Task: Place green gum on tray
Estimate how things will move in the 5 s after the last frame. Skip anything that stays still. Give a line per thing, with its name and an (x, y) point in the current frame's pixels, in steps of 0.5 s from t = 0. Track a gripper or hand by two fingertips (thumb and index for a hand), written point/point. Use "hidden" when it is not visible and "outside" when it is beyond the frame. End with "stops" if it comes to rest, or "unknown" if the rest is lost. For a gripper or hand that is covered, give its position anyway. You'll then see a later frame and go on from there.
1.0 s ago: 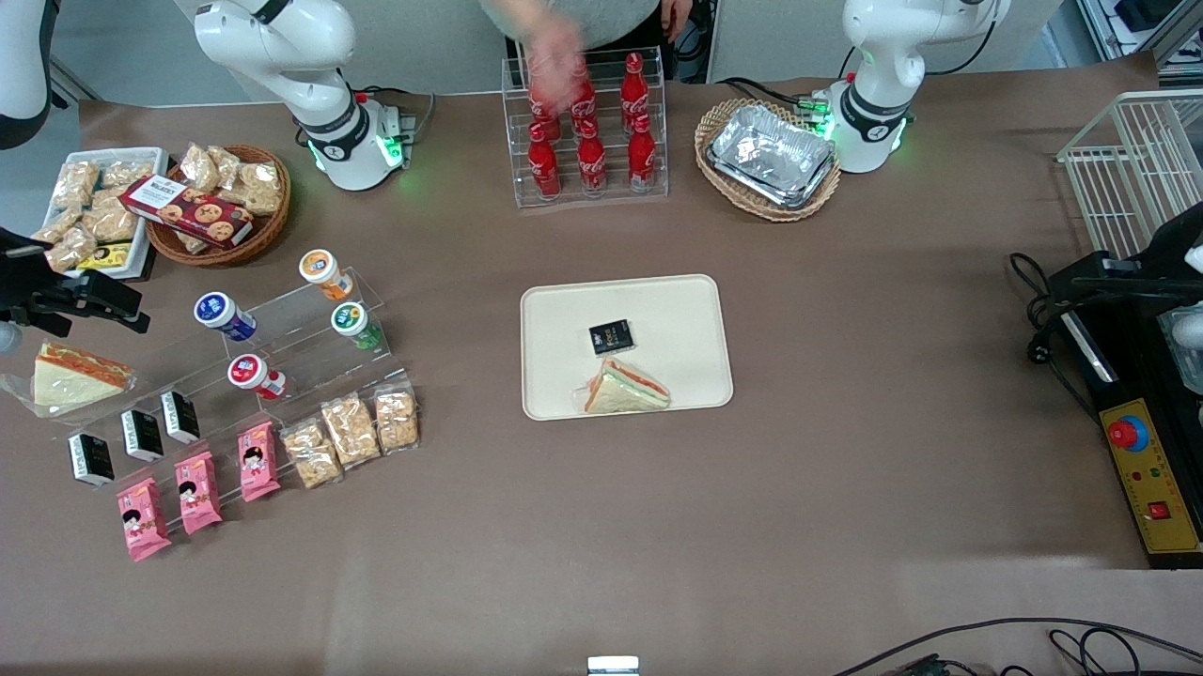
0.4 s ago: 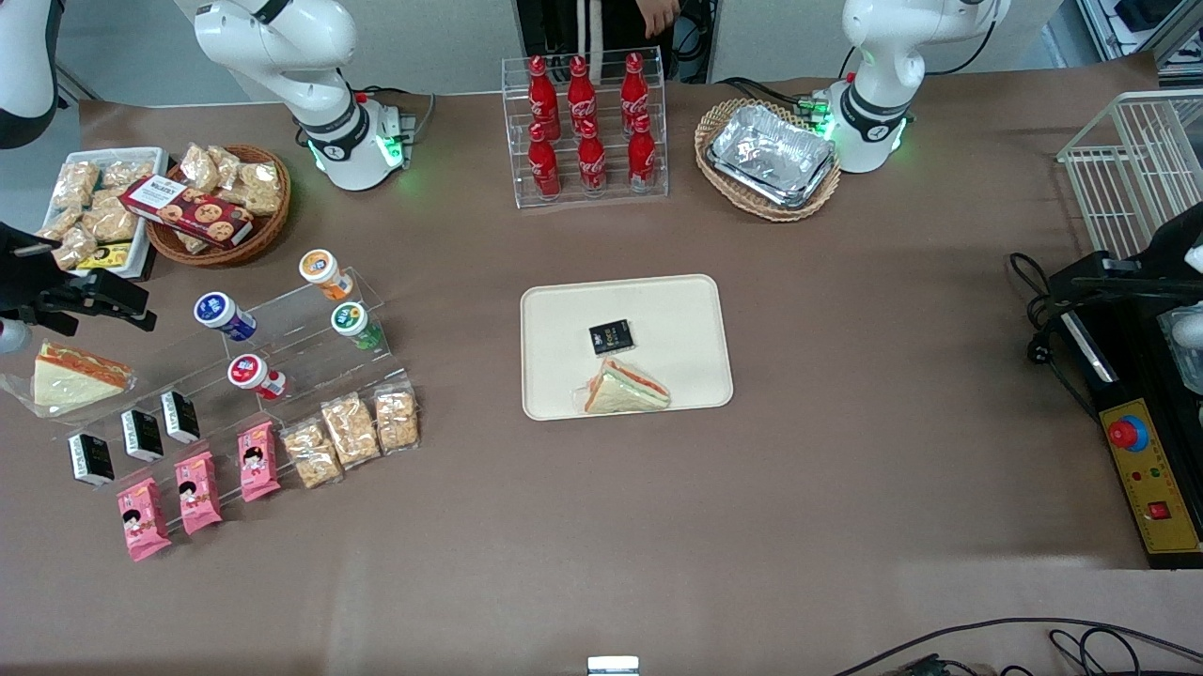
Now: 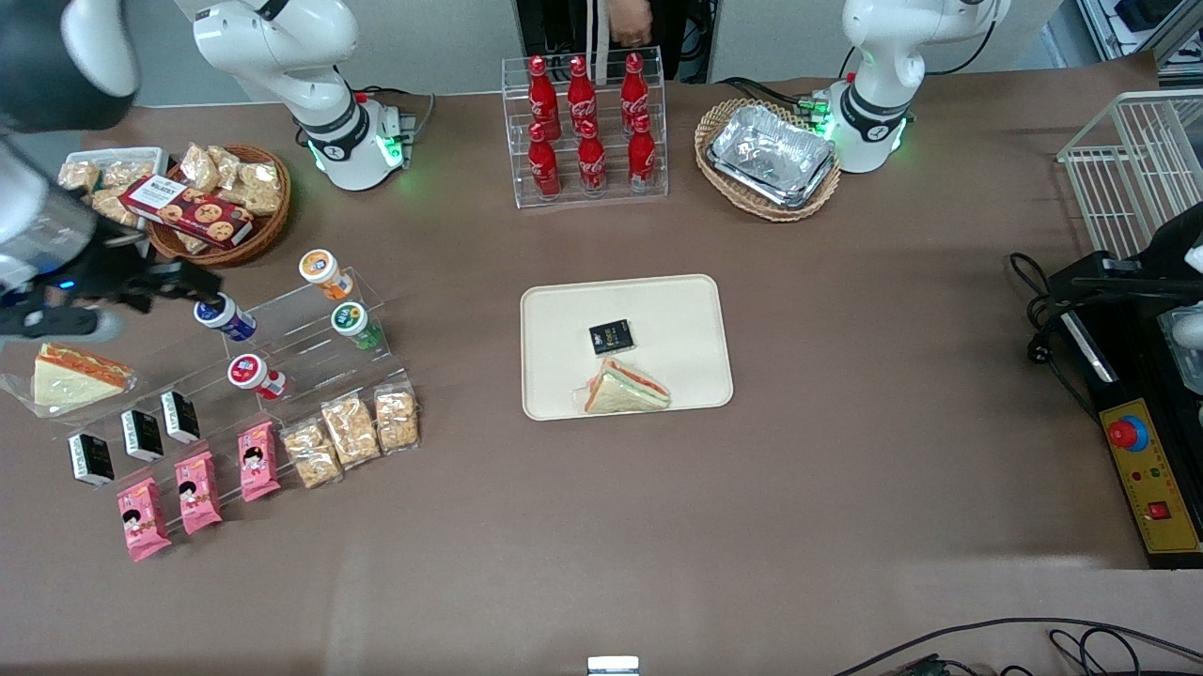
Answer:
green gum bottle with white lid: (355, 325) (355, 325) (355, 325) (355, 325) (355, 325) (355, 325) (355, 325) (355, 325) (349, 326) (310, 296) (322, 282)
human hand on the left: outside (581, 30)/(573, 39) (580, 31)/(573, 40) (578, 31)/(572, 41) (577, 32)/(572, 41) (592, 40)/(586, 51) (604, 36)/(598, 48) (569, 43)/(562, 56) (532, 45)/(523, 58) (563, 25)/(557, 35) (570, 17)/(565, 27)
human hand on the right: (620, 34)/(630, 47) outside outside outside outside outside outside outside (680, 19)/(688, 36) outside outside
gripper: (154, 308)/(221, 307) (237, 251)/(301, 249) (257, 243)/(318, 240) (289, 275)/(344, 274) (314, 304)/(366, 304) (328, 314)/(378, 314) (331, 318)/(380, 318) (341, 322)/(371, 322) (334, 326)/(366, 326) (281, 282)/(319, 281) (304, 269)/(344, 264)

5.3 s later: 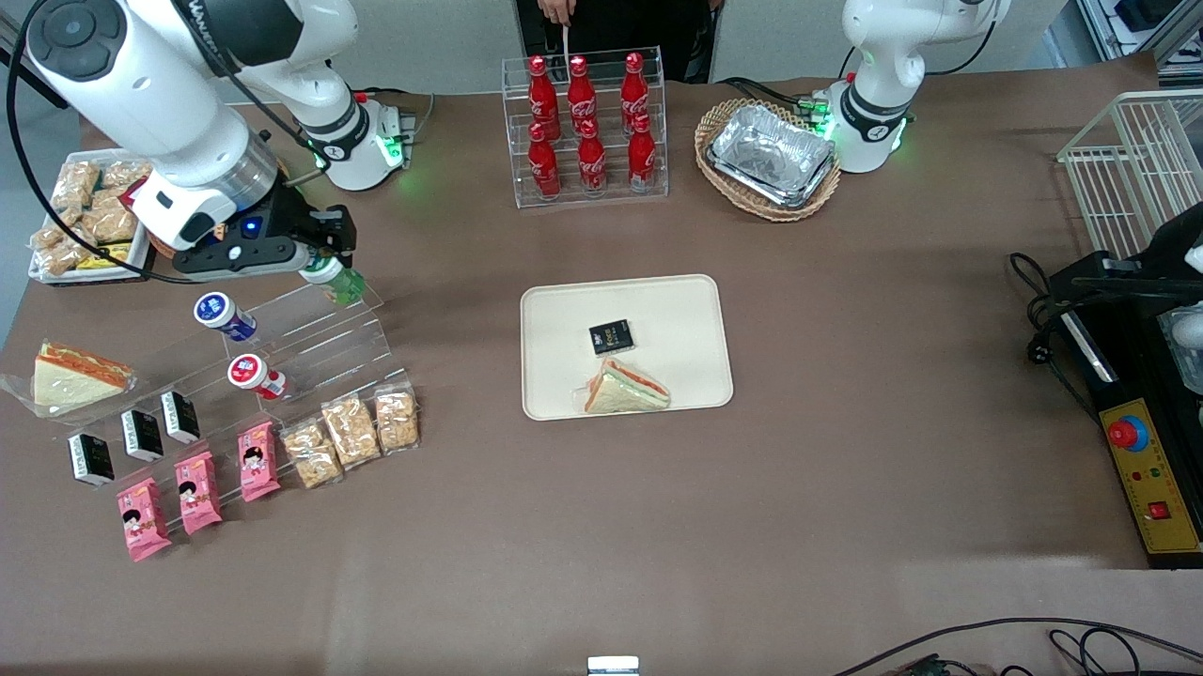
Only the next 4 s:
green gum bottle with white lid: (335, 278) (368, 266) (437, 250) (517, 285) (540, 312) (550, 315) stops
gripper: (308, 267)/(349, 261) (313, 261)/(354, 255) (418, 231)/(458, 230) (498, 270)/(533, 271) (528, 303)/(560, 303) (535, 307)/(565, 306) (536, 307)/(572, 306) (499, 304)/(551, 300) (281, 330)/(345, 317)

